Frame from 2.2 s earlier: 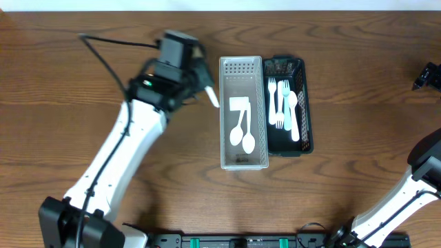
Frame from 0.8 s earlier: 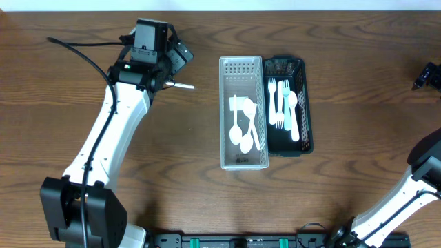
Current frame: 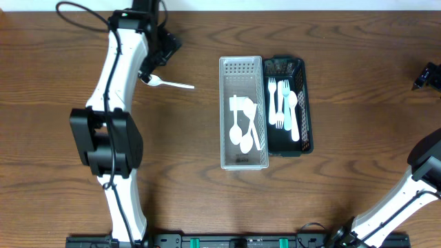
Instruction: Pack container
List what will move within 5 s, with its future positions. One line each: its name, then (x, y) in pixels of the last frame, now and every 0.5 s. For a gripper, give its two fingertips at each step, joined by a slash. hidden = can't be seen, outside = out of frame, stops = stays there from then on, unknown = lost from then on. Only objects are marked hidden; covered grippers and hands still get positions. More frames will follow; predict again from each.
white plastic spoon: (167, 83) (167, 83) (167, 83) (167, 83) (167, 83) (167, 83) (167, 83) (167, 83) (163, 92) (164, 92) (172, 72)
robot's left gripper: (149, 76)/(171, 54) (157, 93)/(175, 70) (158, 94)/(174, 71) (154, 97)/(166, 72) (153, 97)/(164, 72) (153, 100)/(164, 75) (154, 105)/(166, 81) (155, 104)/(166, 82) (161, 95)/(162, 92) (161, 93)/(162, 92) (167, 65)/(167, 65)

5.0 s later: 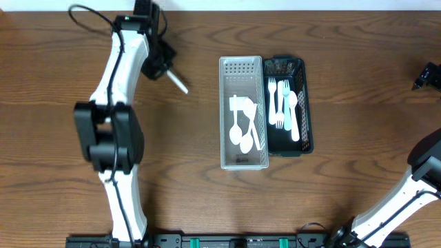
white plastic spoon: (168, 73) (222, 79) (240, 111) (240, 127) stops
robot's left gripper: (166, 69)/(166, 69) (230, 69)/(231, 69) (235, 100)/(242, 101) (223, 87)/(258, 90) (168, 57)/(211, 60) (121, 116)/(169, 116) (97, 188)/(142, 180) (103, 178)/(149, 177) (141, 130)/(179, 145) (124, 135)/(162, 143) (119, 142)/(155, 143)

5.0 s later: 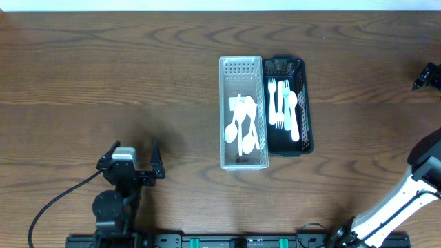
robot's right gripper: (417, 87)/outside (417, 87)/outside (417, 87)/outside (417, 87)/outside (417, 87)/outside (430, 67)/outside (412, 1)/outside (366, 109)/(410, 120) (347, 134)/(384, 143) (335, 136)/(368, 143) (327, 139)/(363, 141)

